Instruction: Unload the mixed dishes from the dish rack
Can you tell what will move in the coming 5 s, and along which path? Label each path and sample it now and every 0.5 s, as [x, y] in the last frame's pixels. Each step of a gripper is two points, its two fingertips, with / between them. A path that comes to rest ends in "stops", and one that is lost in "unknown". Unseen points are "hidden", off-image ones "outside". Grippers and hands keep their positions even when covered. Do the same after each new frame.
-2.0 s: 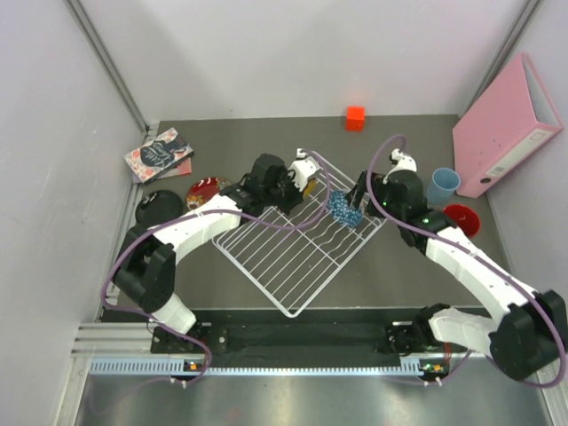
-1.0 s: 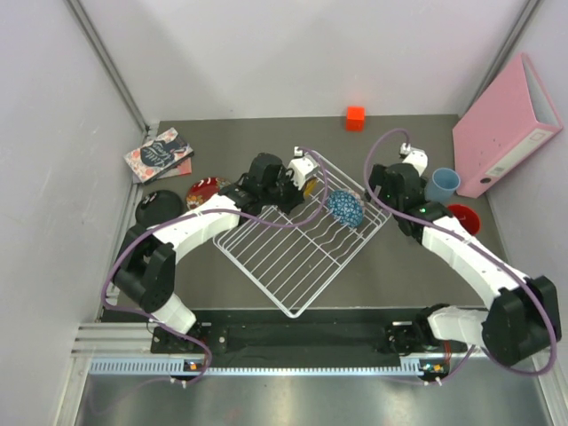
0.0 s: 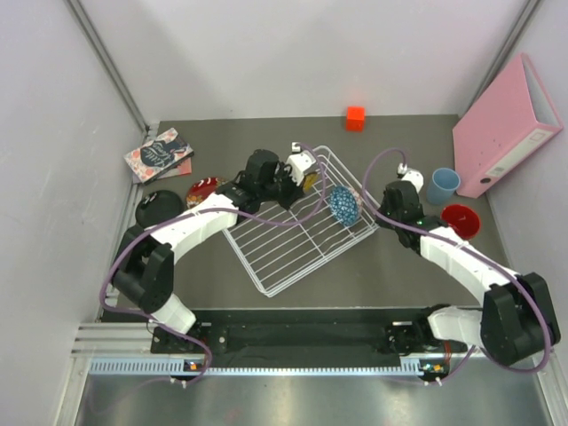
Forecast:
white wire dish rack: [298, 221] [304, 225] [311, 228] stops
yellow patterned plate: [301, 185] [308, 192] [310, 194] [312, 170] [312, 177] [314, 194] [324, 206] [331, 211] [336, 206] [347, 186] [344, 185]
blue patterned bowl: [345, 205] [355, 215] [359, 217] stops
robot's left gripper: [305, 194]/[305, 194] [313, 197]/[313, 197] [315, 196]/[315, 196] [317, 179]/[317, 180] [317, 181]/[317, 181] [316, 222]/[316, 223] [334, 234]/[334, 234] [338, 235]/[338, 235] [334, 223]/[337, 233] [253, 171]/[287, 179] [294, 191]/[309, 179]
robot's right gripper: [379, 214]/[382, 215] [387, 227]/[390, 228] [374, 209]/[404, 219] [371, 192]/[401, 201] [362, 181]/[389, 191] [351, 182]/[373, 188] [351, 188]/[368, 192] [348, 195]/[355, 197] [352, 196]/[352, 196] [371, 174]/[371, 174] [367, 174]/[367, 174]

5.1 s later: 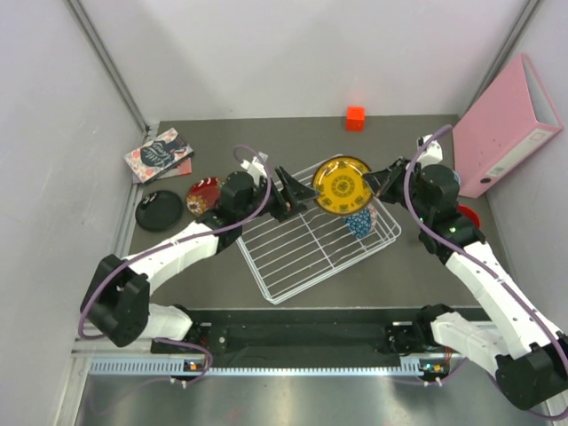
yellow patterned plate: [343, 185] [336, 190] [332, 192] [268, 172] [207, 183] [213, 190] [217, 188] [209, 195] [211, 197] [210, 200] [209, 202]
robot's left gripper: [307, 205]/[319, 193] [318, 205]/[323, 199] [317, 202]/[317, 202] [221, 169]/[221, 169] [199, 194]/[199, 193] [206, 202]/[206, 202] [211, 200]/[211, 199] [202, 207]/[203, 206] [204, 214]/[209, 204] [200, 219]/[206, 209] [198, 221]/[205, 210]
robot's right gripper: [366, 175]/[366, 175] [357, 180]/[357, 180] [349, 184]/[355, 185] [342, 186]/[366, 189] [341, 195]/[366, 196] [342, 201]/[366, 202] [341, 201]/[365, 203] [340, 203]/[364, 205] [339, 204]/[363, 206] stops

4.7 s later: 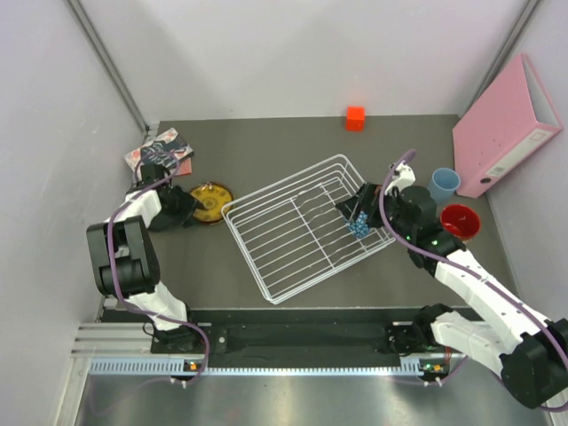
white wire dish rack: [311, 228] [311, 228] [311, 228] [311, 228] [311, 228] [311, 228] [311, 230] [308, 233] [304, 237] stops
blue patterned bowl: [359, 217] [359, 217] [359, 217] [359, 217] [359, 217] [359, 217] [359, 217] [352, 209] [343, 198] [330, 197] [314, 203]
robot's left gripper: [199, 221]/[206, 211] [198, 220]/[205, 209] [195, 195]/[205, 182] [262, 189]/[288, 187] [268, 204]/[296, 204] [263, 206]/[291, 206] [261, 212]/[288, 211] [262, 212]/[289, 210] [264, 212]/[291, 210] [263, 205]/[289, 203] [276, 203]/[299, 204]
robot's right gripper: [337, 204]/[361, 206] [336, 206]/[359, 208] [338, 206]/[362, 208] [361, 192]/[392, 196] [367, 211]/[393, 209] [366, 215]/[380, 213] [374, 214]/[375, 214] [376, 209]/[376, 209] [368, 191]/[368, 191] [356, 194]/[357, 194] [328, 203]/[329, 203]

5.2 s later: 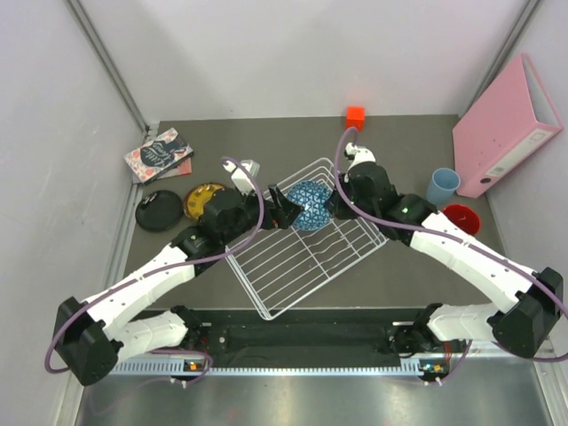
white wire dish rack: [304, 238] [304, 238] [304, 238] [304, 238] [304, 238] [301, 225] [304, 203] [317, 192] [323, 182] stops
yellow patterned plate: [209, 202] [209, 202] [209, 202] [209, 202] [209, 202] [204, 193] [198, 180] stops
blue patterned bowl: [310, 205] [305, 206] [301, 208] [296, 211] [287, 214] [278, 218] [278, 220] [279, 221] [274, 223] [282, 237] [294, 254]
robot's left gripper: [280, 206]/[303, 207] [287, 204]/[298, 205] [288, 206]/[288, 206] [288, 208]/[288, 208] [269, 204]/[269, 204] [262, 216]/[263, 216] [264, 216]/[264, 216] [266, 218]/[266, 218] [258, 221]/[258, 221] [249, 226]/[249, 226] [274, 254]/[274, 254]
robot's right gripper: [327, 204]/[327, 204] [325, 204]/[325, 204] [323, 206]/[324, 206] [331, 188]/[365, 188] [357, 200]/[389, 203] [361, 200]/[363, 200] [372, 198]/[372, 198] [391, 195]/[391, 195] [380, 181]/[402, 187] [373, 155]/[403, 165] [348, 166]/[378, 171]

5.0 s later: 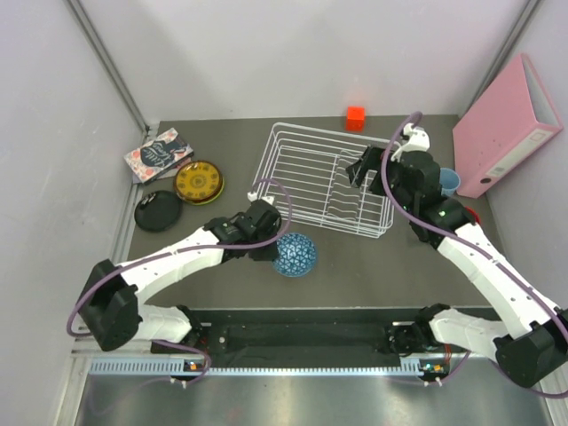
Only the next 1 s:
robot's left gripper: [277, 256]/[277, 256] [282, 266]/[282, 266] [266, 261]/[290, 260]
robot's right gripper: [348, 168]/[378, 173] [344, 181]/[373, 185] [343, 182]/[371, 186]

